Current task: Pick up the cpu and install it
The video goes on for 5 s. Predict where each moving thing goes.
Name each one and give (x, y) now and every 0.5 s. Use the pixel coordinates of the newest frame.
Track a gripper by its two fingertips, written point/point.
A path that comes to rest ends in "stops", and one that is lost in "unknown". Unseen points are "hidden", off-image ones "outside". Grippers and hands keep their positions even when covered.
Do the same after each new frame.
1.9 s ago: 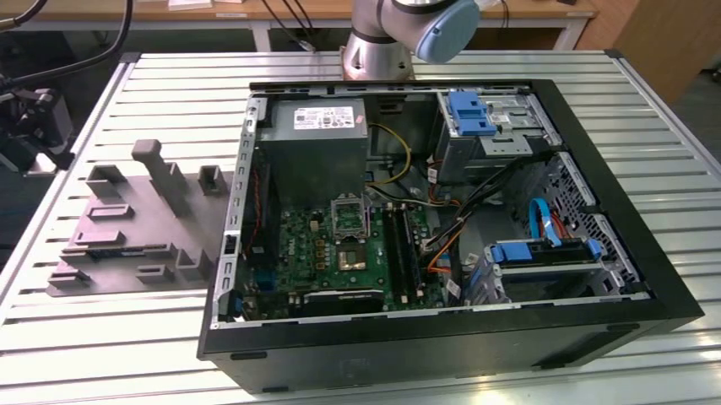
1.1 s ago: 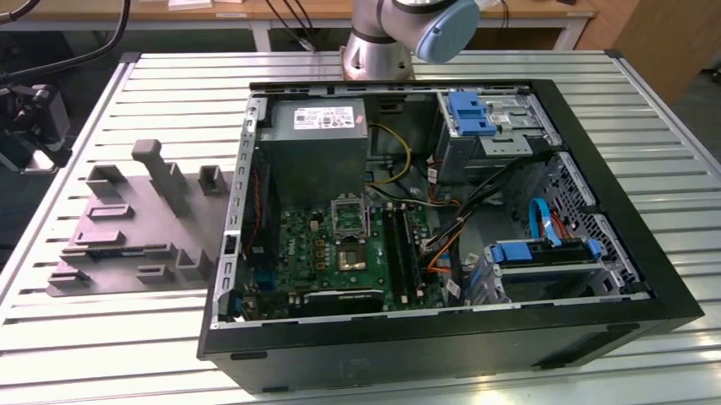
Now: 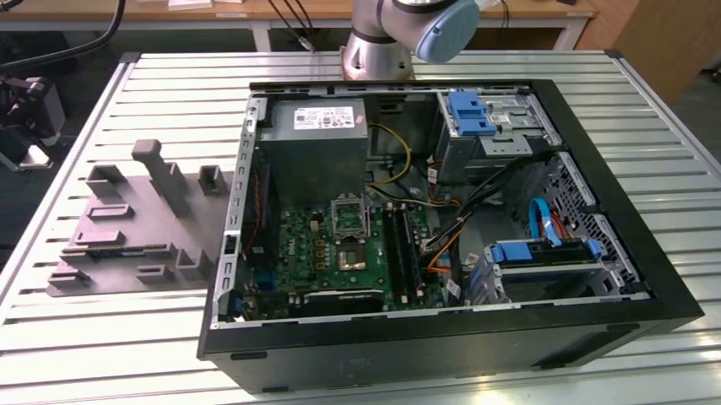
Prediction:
silver square CPU: (34, 155) (32, 153) (29, 151) (27, 149) (25, 147) (22, 145) (20, 142) (18, 140) (16, 137) (13, 134) (11, 132)
gripper: (64, 165)/(32, 167) (62, 163)/(30, 165) (60, 161)/(28, 163) (58, 159)/(26, 160) (56, 157)/(23, 158) (54, 155)/(21, 156) (52, 152)/(19, 154) (50, 150)/(16, 151) (48, 147)/(14, 149) (46, 145)/(11, 147) (43, 142)/(9, 144)

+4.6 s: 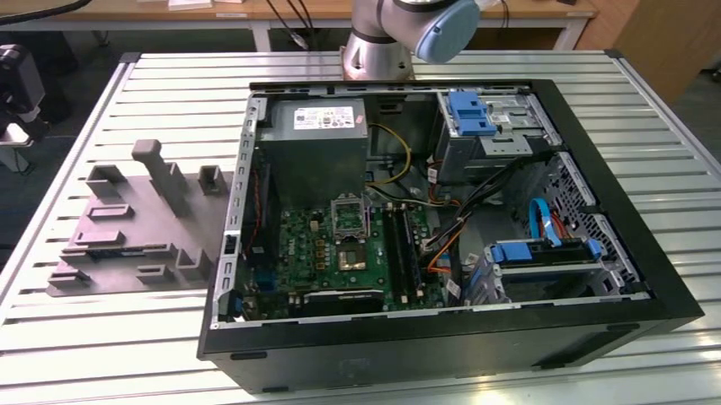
silver square CPU: (12, 134) (10, 131) (8, 129) (6, 126) (4, 123) (2, 121) stops
gripper: (45, 144)/(11, 146) (43, 142)/(8, 143) (40, 139)/(5, 140) (37, 136)/(2, 138) (35, 133)/outside (32, 131)/outside (30, 128)/outside stops

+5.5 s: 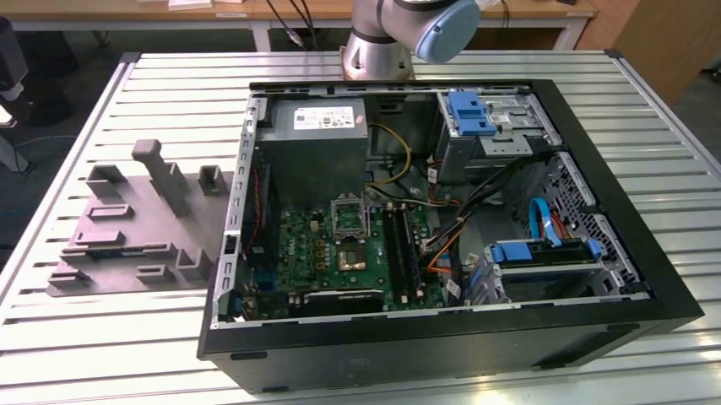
silver square CPU: (0, 116) (4, 114) (6, 114) (8, 114) (10, 114) (11, 114) (13, 114) stops
gripper: (29, 126)/outside (36, 125)/outside (37, 125)/(1, 127) (39, 125)/(3, 127) (40, 125)/(4, 127) (43, 125)/(6, 127) (44, 125)/(8, 127) stops

